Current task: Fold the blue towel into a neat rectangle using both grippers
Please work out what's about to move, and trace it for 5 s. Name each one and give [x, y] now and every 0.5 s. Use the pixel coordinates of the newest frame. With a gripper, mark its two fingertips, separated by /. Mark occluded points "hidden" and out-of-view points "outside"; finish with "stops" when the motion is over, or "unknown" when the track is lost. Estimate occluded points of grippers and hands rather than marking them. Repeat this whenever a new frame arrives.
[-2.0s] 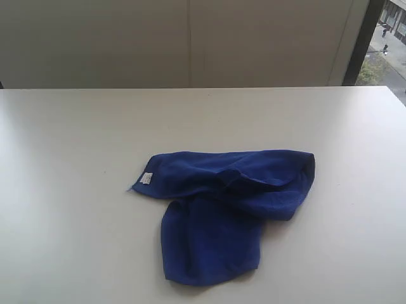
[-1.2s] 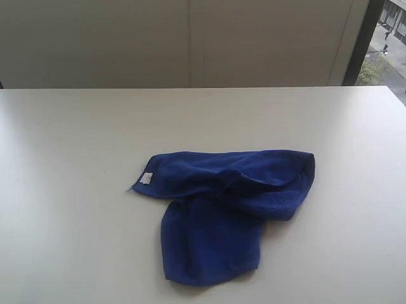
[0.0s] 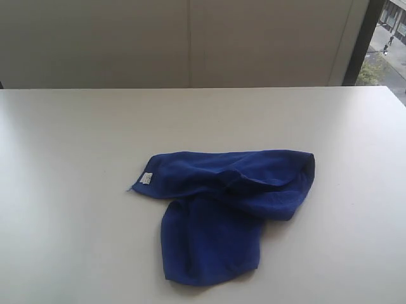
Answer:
blue towel: [226, 206] [226, 206] [226, 206] [226, 206] [226, 206] [226, 206] [226, 206] [226, 206] [226, 206] [219, 198] [196, 177]
robot's left gripper: outside [24, 40]/[27, 40] [192, 116]/[194, 118] [234, 121]/[251, 141] [177, 128]/[179, 131] [236, 153]/[236, 155] [273, 167]/[274, 183] [259, 161]/[257, 195] [244, 165]/[244, 169] [234, 106]/[234, 110] [154, 43]/[156, 47]

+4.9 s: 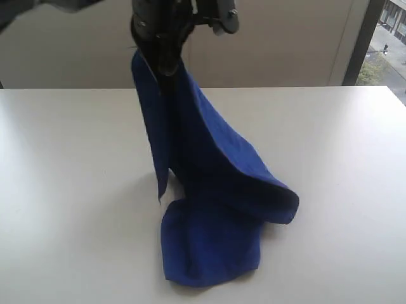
blue towel: [207, 182] [154, 155] [133, 170] [128, 184] [131, 194] [134, 199] [139, 200] [143, 202] [159, 135] [198, 166] [184, 189]
robot's left gripper: [173, 46]/[174, 51] [89, 1]/[91, 6] outside [57, 60]/[60, 65] [62, 66]/[65, 71] [59, 116]/[61, 121] [57, 122]/[59, 126] [47, 111]/[49, 115] [6, 66]/[10, 71] [21, 85]/[25, 89] [22, 106]/[25, 110]
robot's right gripper: outside outside outside [251, 152]/[251, 151] [192, 142]/[192, 116] [171, 190]/[166, 168] [172, 190]/[168, 173] [186, 135]/[186, 134] [275, 57]/[276, 56] [344, 79]/[345, 77] [337, 91]/[337, 90]

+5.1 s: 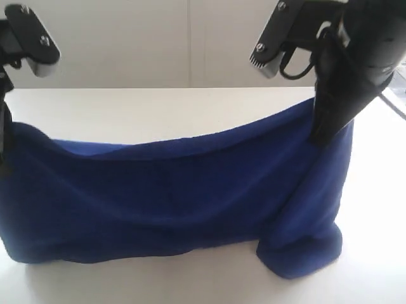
blue towel: [179, 193] [179, 190] [179, 201] [190, 189] [196, 186] [200, 192] [194, 188] [195, 189] [195, 189] [195, 189] [168, 194]
robot's left gripper: [22, 127]/[26, 131] [62, 124]/[65, 127] [68, 136]/[78, 146] [59, 89]/[80, 107] [60, 83]/[83, 101] [72, 102]/[91, 120] [53, 72]/[92, 97] [43, 36]/[87, 59] [112, 124]/[114, 124] [121, 202]/[123, 202] [77, 225]/[79, 226]
robot's right gripper: [329, 105]/[330, 104] [285, 111]/[285, 110] [269, 134]/[279, 117] [270, 83]/[296, 63] [296, 105]/[323, 88] [295, 127]/[324, 112] [294, 142]/[320, 139] [300, 148]/[325, 149] [284, 164]/[305, 168] [282, 167]/[303, 171] [282, 168]/[304, 174]

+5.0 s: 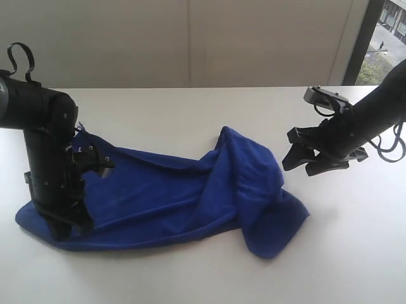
blue towel: [168, 194] [162, 197] [166, 191] [173, 190] [189, 189] [185, 184] [185, 184] [185, 184] [185, 184] [193, 187] [218, 201]
robot's left gripper: [77, 225]/[79, 226] [95, 197]/[97, 197] [98, 224]/[100, 225] [98, 225]/[100, 225] [98, 225]/[100, 225] [98, 224]/[100, 225] [99, 220]/[101, 221] [97, 133]/[99, 134] [62, 168]/[65, 169] [50, 173]/[53, 173] [56, 172]/[58, 173]
robot's right gripper: [282, 168]/[304, 174] [254, 171]/[274, 180] [285, 167]/[286, 167] [320, 142]/[321, 142] [347, 121]/[348, 121] [336, 146]/[351, 134] [362, 92]/[390, 80] [356, 175]/[356, 175] [346, 196]/[346, 196] [361, 218]/[361, 218] outside

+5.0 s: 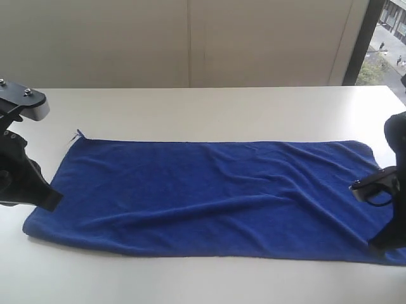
robot's left gripper: [56, 172]/[58, 173] [56, 172]/[59, 173] [59, 176]/[62, 176] [62, 173]/[64, 173] [62, 173]/[65, 173] [62, 173]/[65, 173] [62, 172]/[65, 172] [64, 171]/[66, 171] [65, 172]/[68, 173] [46, 170]/[48, 170] [40, 154]/[41, 153]
robot's right gripper: outside [399, 163]/[399, 163] [355, 167]/[355, 167] [341, 181]/[341, 181] [351, 137]/[351, 137] [353, 159]/[353, 159] [359, 148]/[359, 148] [359, 148]/[359, 148] [359, 143]/[359, 143] [347, 92]/[347, 92] [181, 145]/[181, 145]

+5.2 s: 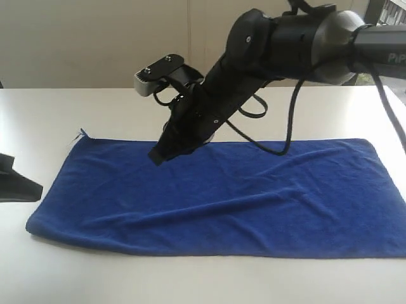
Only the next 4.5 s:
robot's left gripper: [32, 185]/[34, 184] outside/[10, 195] [18, 202]/[34, 194] [17, 212]/[45, 200] [42, 216]/[65, 198] [59, 208]/[76, 187] [65, 154]/[73, 130] [49, 194]/[51, 194] [78, 222]/[79, 223] [68, 225]/[69, 227]
robot's right gripper: [162, 155]/[163, 155] [197, 177]/[197, 177] [204, 200]/[204, 200] stops

